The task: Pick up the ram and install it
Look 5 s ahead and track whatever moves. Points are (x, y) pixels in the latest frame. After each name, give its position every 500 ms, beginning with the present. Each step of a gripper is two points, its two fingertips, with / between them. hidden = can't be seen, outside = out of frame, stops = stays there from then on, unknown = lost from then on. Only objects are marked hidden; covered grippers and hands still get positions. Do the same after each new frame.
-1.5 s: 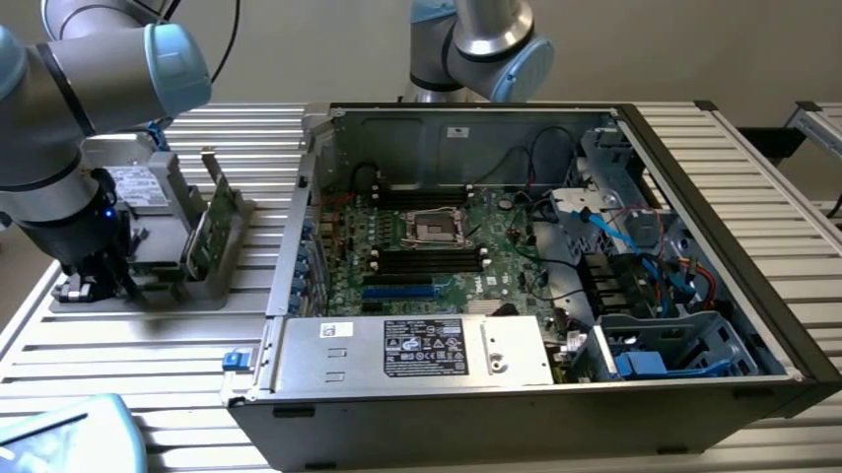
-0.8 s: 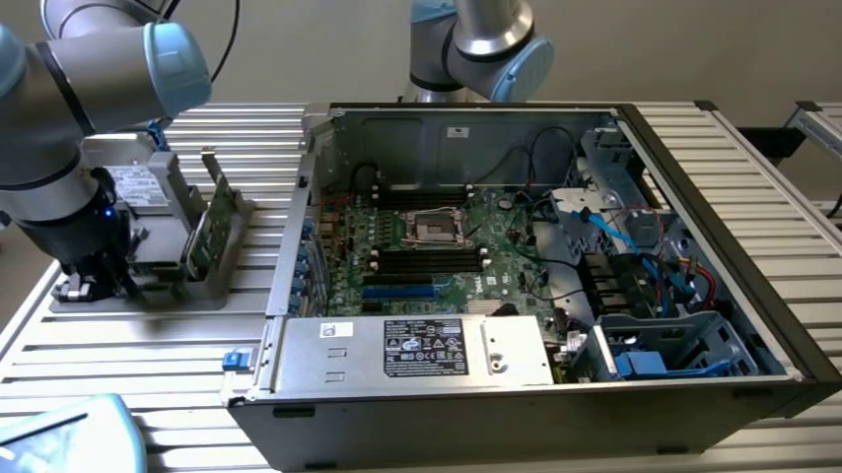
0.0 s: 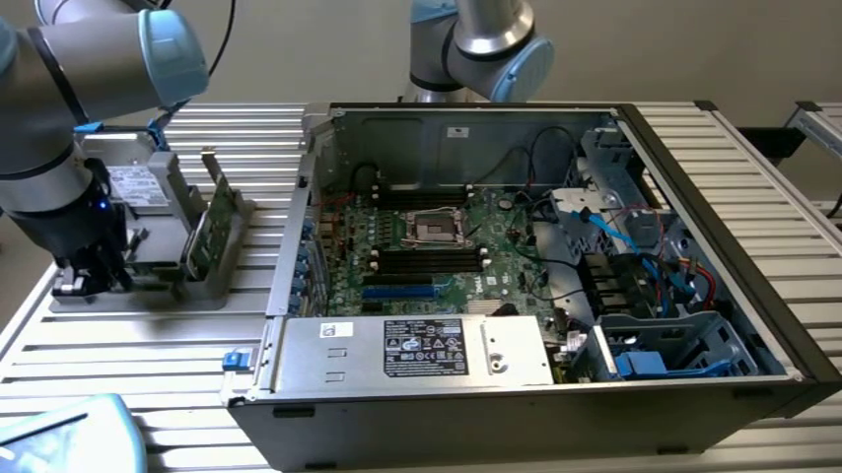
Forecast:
green RAM stick: (113, 281) (108, 275) (102, 268) (96, 258) (89, 246) (87, 237) (96, 231) (108, 220) (122, 208) (137, 197) (152, 187)
gripper: (119, 286)/(118, 289) (116, 281)/(115, 284) (108, 271)/(107, 274) (100, 259)/(98, 262) (94, 246)/(93, 249) (95, 235)/(93, 238) (103, 231)/(102, 234) (116, 220)/(115, 223) (134, 209)/(133, 212) (152, 198)/(151, 201) (171, 186)/(169, 189)

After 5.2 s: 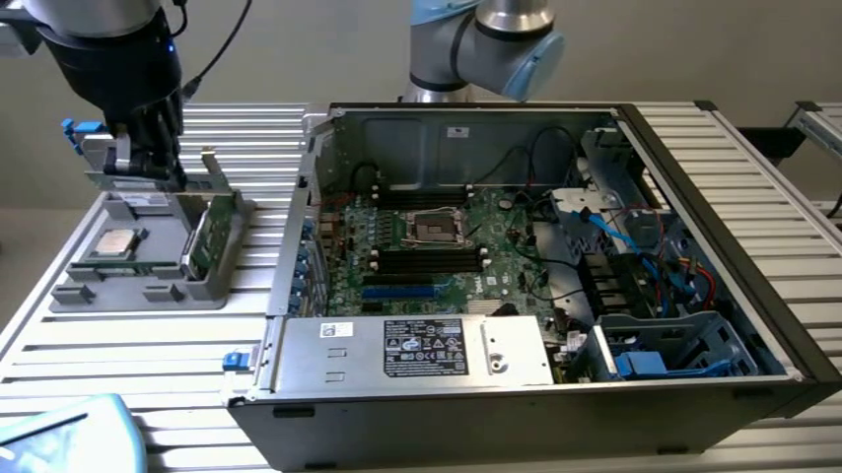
green RAM stick: (158, 183) (179, 168) (200, 152) (225, 138) (248, 132) (268, 131) (280, 133) (292, 134) (304, 135) (307, 136) (315, 137)
gripper: (178, 181)/(177, 184) (196, 168)/(195, 171) (215, 154)/(215, 157) (238, 142)/(237, 146) (264, 133)/(264, 136) (285, 132)/(285, 136) (300, 133)/(300, 136) (312, 135)/(312, 138) (321, 136)/(321, 140) (321, 136)/(321, 140) (330, 140)/(330, 143)

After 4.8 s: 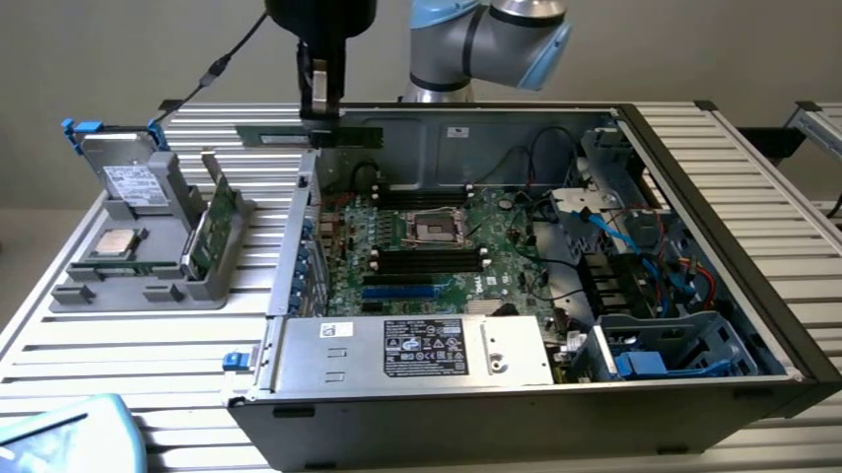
green RAM stick: (309, 137) (324, 138) (338, 139) (353, 141) (369, 142) (393, 144) (417, 146) (426, 148) (434, 150) (443, 152) (445, 154)
gripper: (325, 137)/(325, 141) (340, 142)/(340, 145) (354, 142)/(354, 145) (367, 142)/(367, 145) (382, 143)/(382, 146) (404, 145)/(404, 149) (428, 146)/(428, 150) (451, 150)/(452, 154) (466, 154)/(467, 158) (460, 152)/(461, 155) (457, 155)/(457, 158)

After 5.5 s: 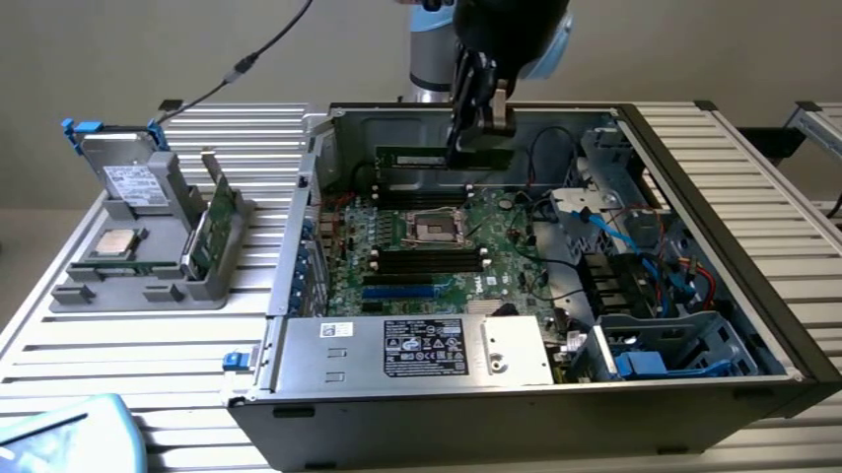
green RAM stick: (443, 158) (443, 164) (442, 171) (441, 177) (441, 184) (440, 190) (439, 196) (439, 203) (438, 209) (438, 215) (437, 220)
gripper: (456, 159)/(457, 162) (454, 164)/(455, 167) (453, 171)/(454, 174) (452, 178)/(453, 181) (451, 184)/(452, 187) (450, 191)/(451, 194) (450, 197)/(451, 200) (449, 203)/(450, 206) (449, 209)/(449, 212) (448, 215)/(449, 218) (448, 221)/(449, 224)

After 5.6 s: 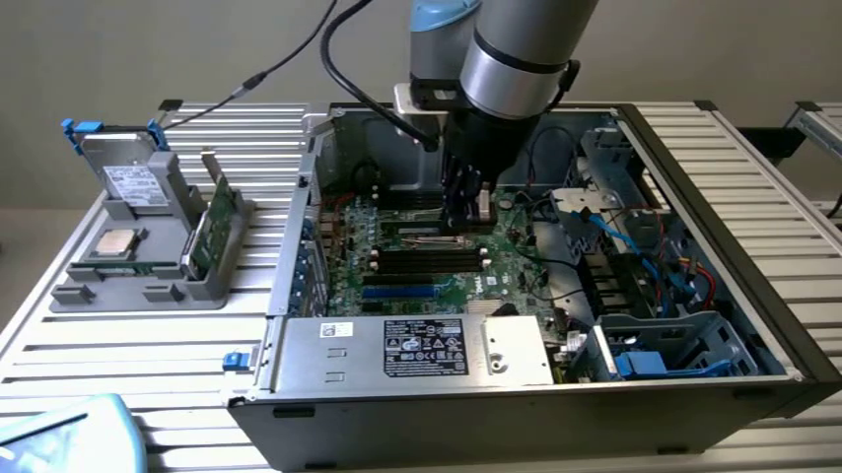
green RAM stick: (437, 227) (436, 233) (435, 236) (434, 238) (433, 239) (433, 240) (432, 244) stops
gripper: (448, 228)/(448, 230) (447, 232)/(447, 235) (447, 237)/(447, 240) (446, 238)/(446, 241) (444, 238)/(445, 241) (443, 240)/(444, 242) (443, 244)/(443, 246) stops

